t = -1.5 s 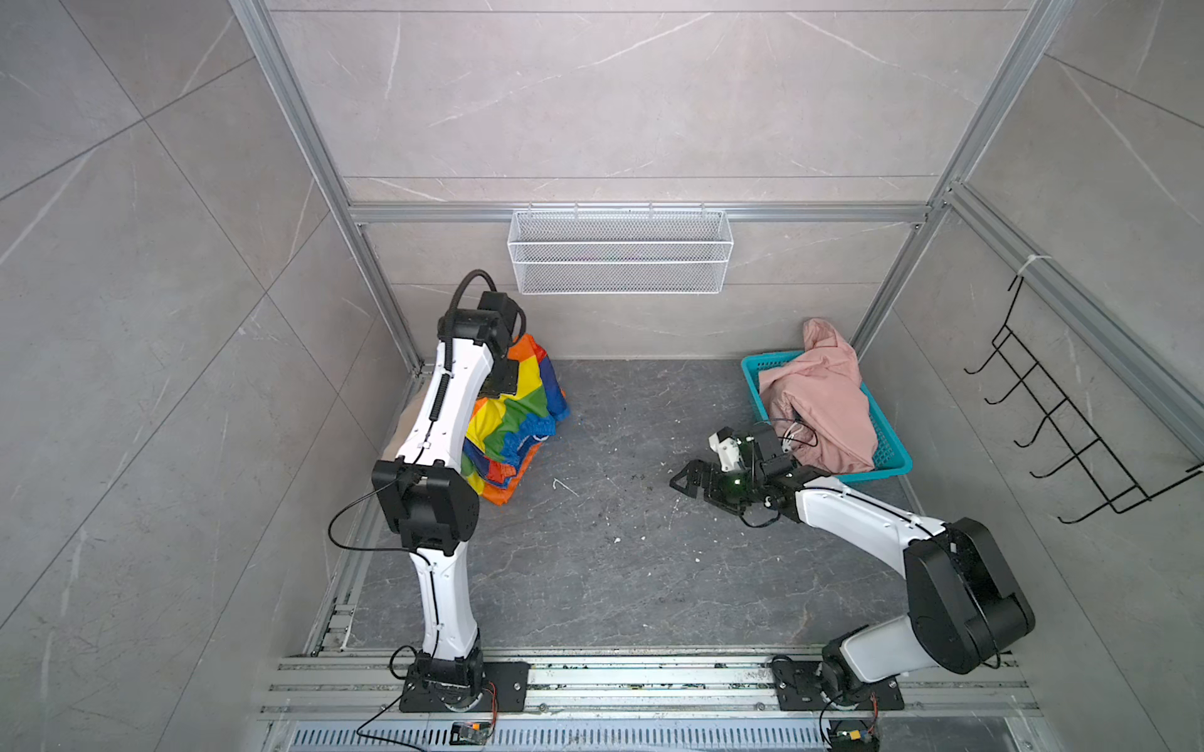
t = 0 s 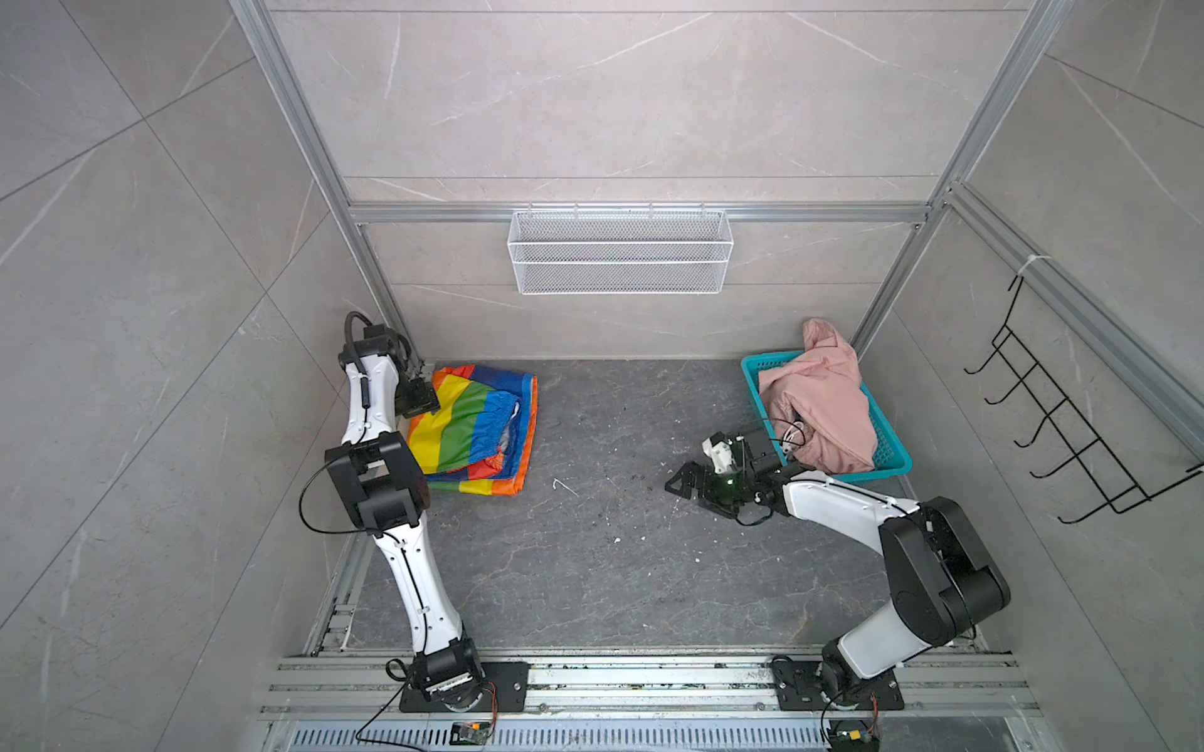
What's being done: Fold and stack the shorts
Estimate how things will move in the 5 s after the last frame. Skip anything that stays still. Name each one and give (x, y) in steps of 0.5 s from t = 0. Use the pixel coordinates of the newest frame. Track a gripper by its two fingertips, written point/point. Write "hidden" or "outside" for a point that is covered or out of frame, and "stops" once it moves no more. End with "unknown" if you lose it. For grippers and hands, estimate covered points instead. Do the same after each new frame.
pink shorts: (820, 400) (820, 400) (820, 400) (813, 397) (814, 392) (789, 397) (678, 438) (687, 427) (687, 424) (681, 417) (677, 427)
robot's left gripper: (397, 426)/(434, 412) (479, 376)/(527, 375) (628, 369)/(666, 395) (642, 398)/(679, 423) (647, 403)/(685, 426) (629, 377)/(673, 392) (555, 451)/(594, 435) (563, 498)/(598, 478) (590, 492)/(623, 471) (577, 485)/(606, 460) (572, 516)/(594, 482)
robot's right gripper: (666, 488)/(698, 503) (705, 424)/(742, 438) (788, 412)/(822, 443) (786, 411)/(809, 435) (813, 396)/(814, 397) (821, 291)/(822, 292) (682, 412)/(694, 420) (689, 472)/(724, 491) (697, 500)/(720, 513) (656, 468)/(658, 469) (643, 501)/(646, 502)

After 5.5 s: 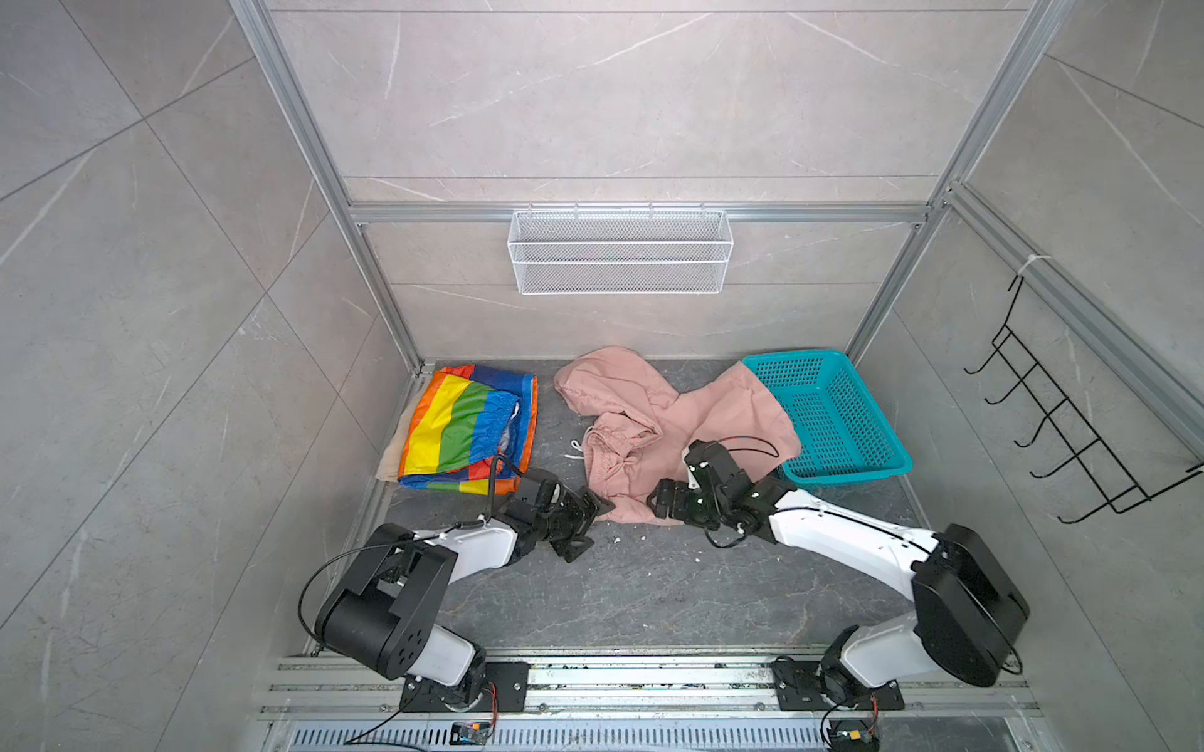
pink shorts: (672, 432) (665, 439) (658, 446) (651, 452) (645, 453) (643, 450) (668, 384) (679, 355) (654, 428) (641, 450) (634, 454)
robot's left gripper: (593, 541)/(613, 507) (607, 509)/(608, 508) (582, 485)/(582, 484) (568, 492)/(569, 491) (564, 501)/(564, 500) (562, 501)/(562, 500) (540, 356)/(540, 355) (521, 306)/(522, 305) (515, 316)/(515, 314) (540, 382)/(540, 381) (529, 403)/(530, 401)
robot's right gripper: (648, 501)/(683, 511) (738, 472)/(778, 496) (741, 466)/(776, 493) (739, 486)/(773, 514) (746, 486)/(764, 502) (758, 495)/(759, 496) (813, 345)/(814, 346) (891, 270)/(892, 271) (840, 266)/(841, 267) (779, 315)/(781, 316) (740, 397)/(741, 398)

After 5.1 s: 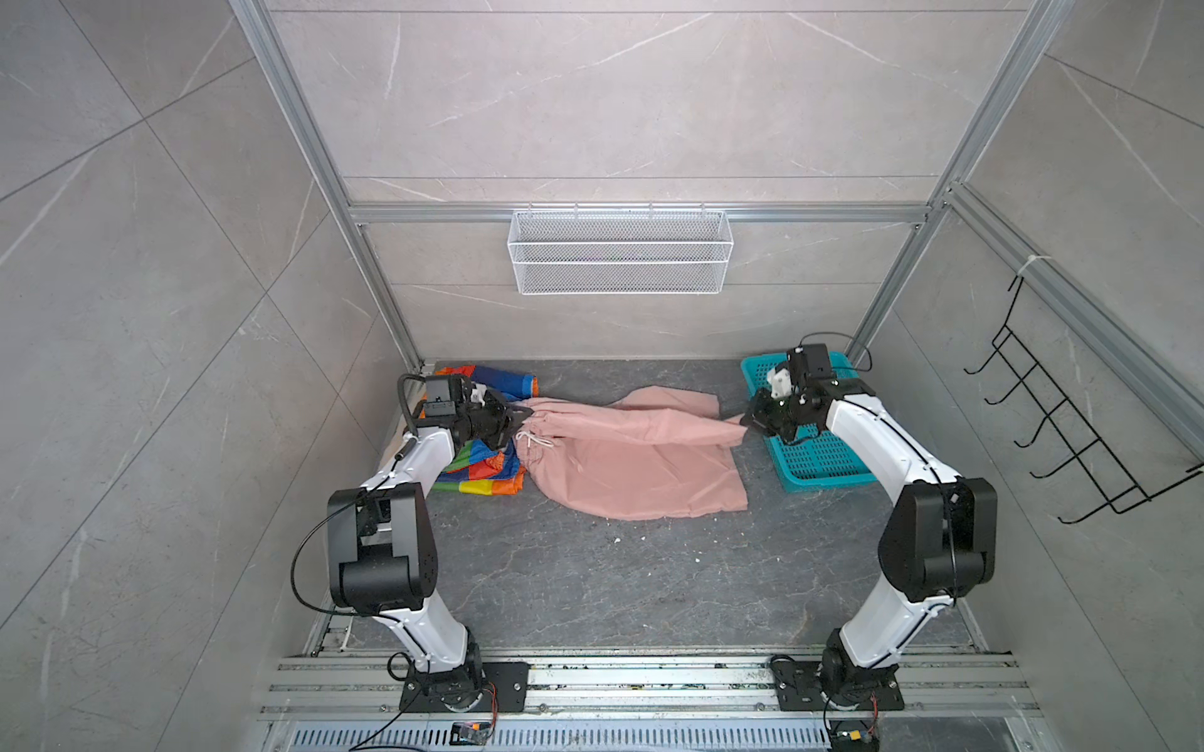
pink shorts: (632, 455) (647, 461) (660, 463) (660, 472) (660, 479) stops
robot's left gripper: (531, 414)/(531, 412) (538, 463)/(539, 462) (567, 469)/(568, 467) (549, 480)/(551, 476) (541, 519)/(555, 495) (560, 465)/(585, 435) (570, 524)/(594, 493) (579, 463)/(604, 435) (572, 512)/(602, 486) (549, 479)/(588, 463) (515, 510)/(550, 491)
robot's right gripper: (741, 422)/(742, 422) (737, 490)/(738, 491) (768, 476)/(769, 477) (772, 494)/(774, 495) (762, 517)/(779, 528) (712, 447)/(743, 468) (714, 499)/(745, 526) (680, 418)/(707, 442) (663, 407)/(689, 428) (682, 414)/(713, 431) (680, 481)/(714, 495)

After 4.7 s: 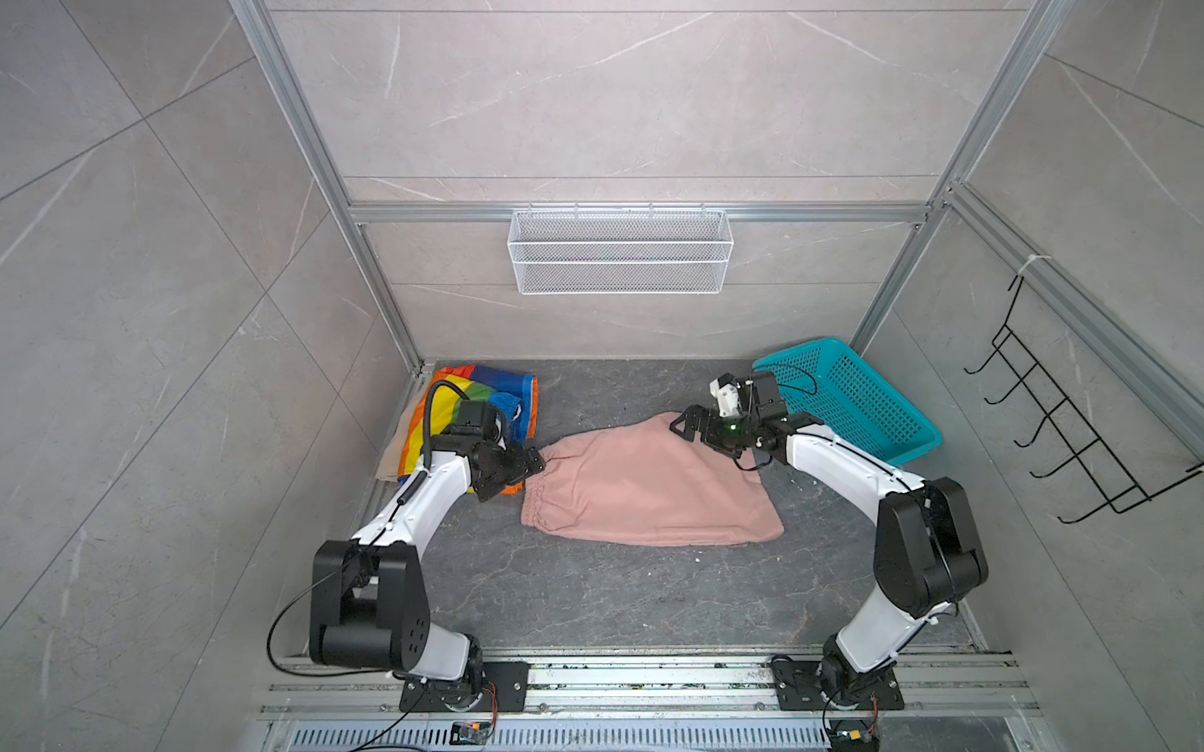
pink shorts: (657, 483) (657, 483) (657, 483) (659, 481) (653, 478) (653, 483) (657, 479) (661, 465) (653, 457) (638, 461) (621, 459)
robot's left gripper: (508, 486)/(546, 465) (522, 512)/(556, 494) (540, 501)/(554, 496) (545, 487)/(547, 487) (546, 456)/(549, 456) (553, 457)/(556, 457) (559, 469)/(562, 469) (570, 461)/(573, 461) (573, 456)/(576, 457) (559, 459)/(562, 459) (531, 430)/(534, 431)
robot's right gripper: (672, 428)/(704, 441) (682, 487)/(716, 502) (694, 489)/(726, 506) (706, 481)/(736, 502) (704, 480)/(735, 503) (642, 424)/(665, 453) (600, 404)/(619, 434) (607, 385)/(631, 411) (621, 450)/(648, 478) (613, 491)/(640, 519) (669, 458)/(704, 478)

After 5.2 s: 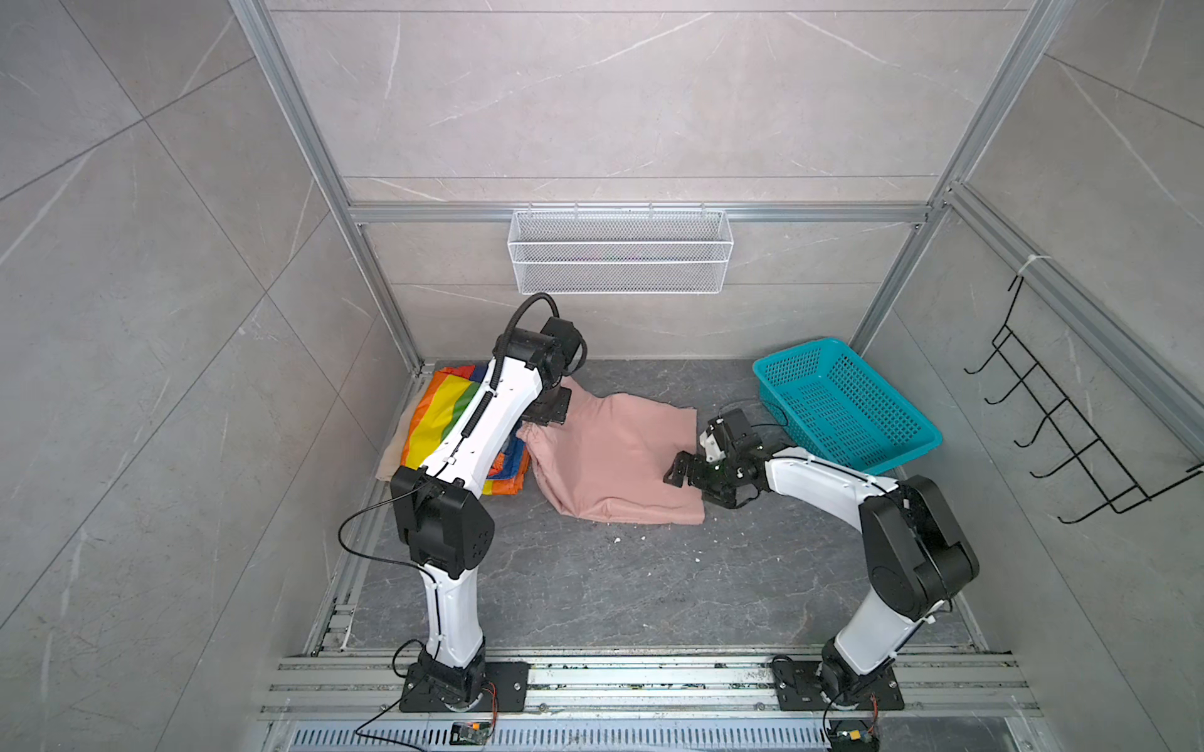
robot's left gripper: (535, 419)/(539, 420) (585, 427)/(595, 427) (623, 449)/(655, 444) (582, 426)/(612, 400) (591, 489)/(614, 458) (589, 504)/(612, 473) (589, 509)/(612, 479) (568, 415)/(592, 388) (576, 425)/(593, 410) (578, 418)/(587, 409) (570, 417)/(578, 408)
robot's right gripper: (665, 480)/(702, 496) (646, 496)/(683, 509) (640, 492)/(674, 507) (658, 467)/(695, 483) (642, 448)/(679, 458) (655, 442)/(658, 443) (652, 424)/(667, 428) (645, 428)/(687, 431) (636, 469)/(666, 467) (654, 475)/(658, 474) (671, 490)/(684, 489)

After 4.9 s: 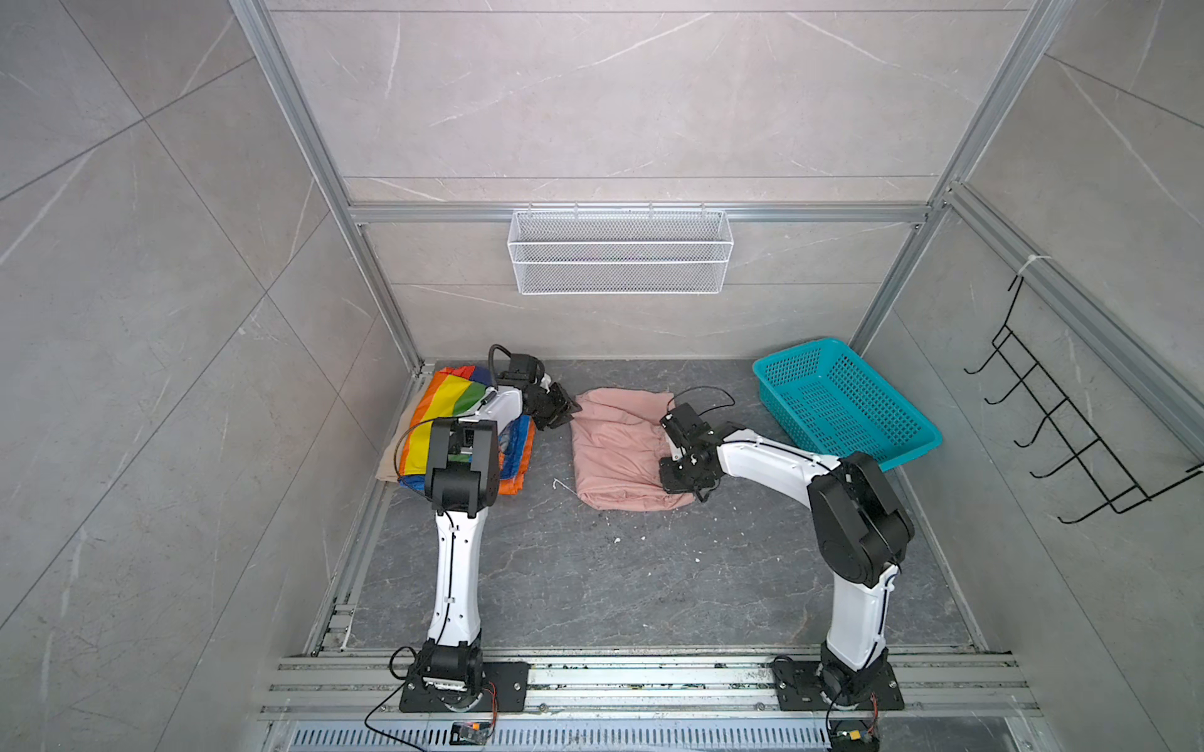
pink shorts: (630, 451) (633, 456) (634, 458) (634, 458) (634, 459) (634, 459) (634, 459) (609, 446) (559, 434) (536, 430) (524, 424)
robot's left gripper: (572, 417)/(580, 409) (563, 418)/(578, 399) (600, 498)/(618, 466) (596, 494)/(616, 464) (560, 450)/(592, 430) (568, 478)/(597, 460) (579, 465)/(585, 461) (566, 426)/(567, 426) (525, 401)/(526, 401) (517, 378)/(518, 378) (511, 365)/(512, 366)
robot's right gripper: (669, 486)/(677, 486) (653, 461)/(696, 462) (624, 421)/(657, 437) (636, 415)/(667, 430) (646, 477)/(678, 491) (654, 466)/(687, 478) (675, 464)/(712, 475) (677, 472)/(713, 484) (663, 470)/(699, 481) (653, 471)/(688, 482) (652, 470)/(687, 480)

